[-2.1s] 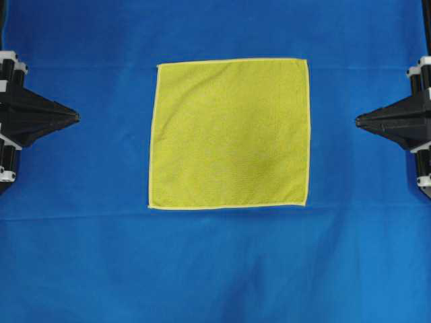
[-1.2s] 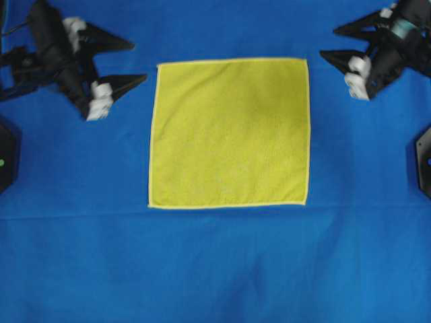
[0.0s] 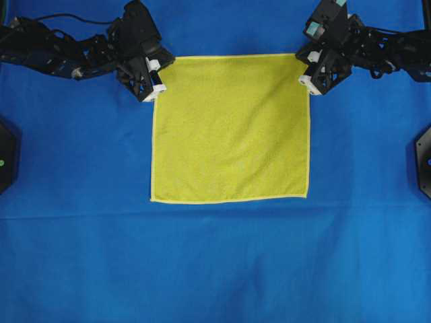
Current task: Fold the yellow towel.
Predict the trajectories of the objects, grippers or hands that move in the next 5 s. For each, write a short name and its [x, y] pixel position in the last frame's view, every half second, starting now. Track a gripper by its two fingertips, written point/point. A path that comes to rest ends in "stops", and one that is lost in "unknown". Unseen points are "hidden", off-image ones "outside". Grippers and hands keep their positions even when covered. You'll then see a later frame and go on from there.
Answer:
yellow towel: [231, 128] [232, 122] [231, 130] [230, 152] [230, 156] [230, 160] [230, 161] [230, 161] [230, 161] [230, 160] [231, 155]
robot's left gripper: [171, 56]/[173, 61] [172, 45]/[174, 49] [167, 68]/[169, 73] [164, 144]/[164, 149] [164, 176]/[164, 181] [163, 175]/[161, 210] [162, 165]/[159, 197] [170, 119]/[172, 149] [166, 110]/[171, 138] [165, 123]/[167, 134] [164, 128]/[165, 133]
robot's right gripper: [296, 61]/[303, 52] [298, 54]/[305, 44] [298, 69]/[304, 58] [295, 132]/[299, 121] [298, 162]/[301, 150] [298, 195]/[304, 161] [298, 186]/[304, 150] [301, 142]/[315, 110] [299, 142]/[313, 112] [301, 137]/[309, 120] [303, 133]/[308, 122]

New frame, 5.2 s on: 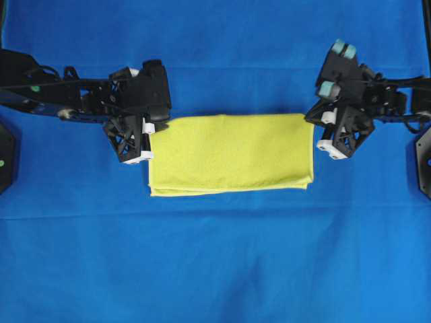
yellow towel: [231, 153] [239, 131] [257, 112] [265, 106] [275, 101] [298, 105] [297, 110] [258, 117] [249, 121] [241, 124] [239, 125]
robot's left gripper: [167, 122]/[167, 128] [168, 121]/[169, 127] [195, 154]/[195, 161] [270, 172]/[269, 179] [297, 175]/[297, 182] [350, 184]/[350, 191] [293, 186]/[293, 193] [251, 187]/[251, 193] [244, 182]/[242, 215] [203, 154]/[201, 198] [160, 109]/[162, 154]
robot's right gripper: [306, 123]/[311, 112] [317, 110]/[322, 98] [314, 58]/[322, 47] [278, 3]/outside outside [328, 7]/outside [278, 20]/[285, 10] [235, 26]/[242, 16] [229, 37]/[250, 3] [232, 28]/outside [273, 64]/[291, 26]

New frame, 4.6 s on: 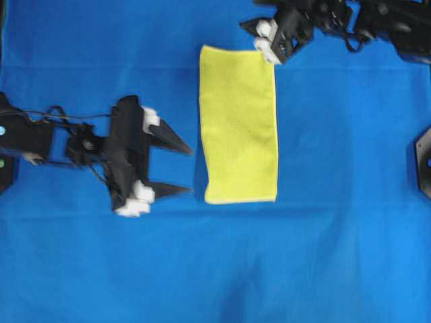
yellow towel: [239, 125] [239, 125] [239, 125] [239, 125] [239, 125] [239, 125] [239, 125] [239, 122] [241, 116] [242, 115] [242, 130]
robot's left gripper: [194, 149]/[192, 194] [155, 102]/[157, 147] [147, 91]/[151, 135] [155, 87]/[159, 132] [186, 41]/[198, 81] [200, 30]/[215, 61] [207, 48]/[211, 57] [210, 49]/[212, 54] [215, 25]/[217, 30] [220, 46]/[221, 52] [214, 142]/[214, 149]
robot's right gripper: [237, 29]/outside [283, 73]/[299, 33] [307, 88]/[320, 48] [301, 84]/[316, 44] [279, 55]/[299, 20] [263, 63]/[282, 33] [261, 66]/[274, 44] [262, 61]/[268, 51] [269, 37]/[276, 27] [270, 53]/[276, 42] [275, 130]/[279, 118]

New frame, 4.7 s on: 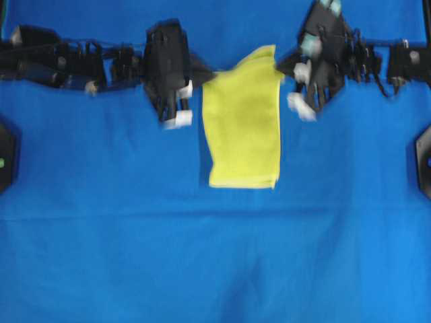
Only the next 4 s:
yellow towel: [243, 122] [242, 134] [241, 146] stops
robot's left gripper: [216, 74]/[217, 81] [212, 165]/[211, 172] [212, 166]/[212, 172] [215, 156]/[212, 187] [209, 151]/[204, 189] [163, 135]/[157, 177] [96, 126]/[89, 168] [78, 129]/[72, 169] [78, 129]/[71, 168]
robot's right gripper: [273, 77]/[279, 65] [274, 151]/[276, 138] [271, 162]/[273, 149] [266, 177]/[269, 150] [274, 177]/[281, 134] [313, 163]/[315, 114] [356, 152]/[357, 105] [356, 156]/[356, 112] [356, 156]/[356, 112]

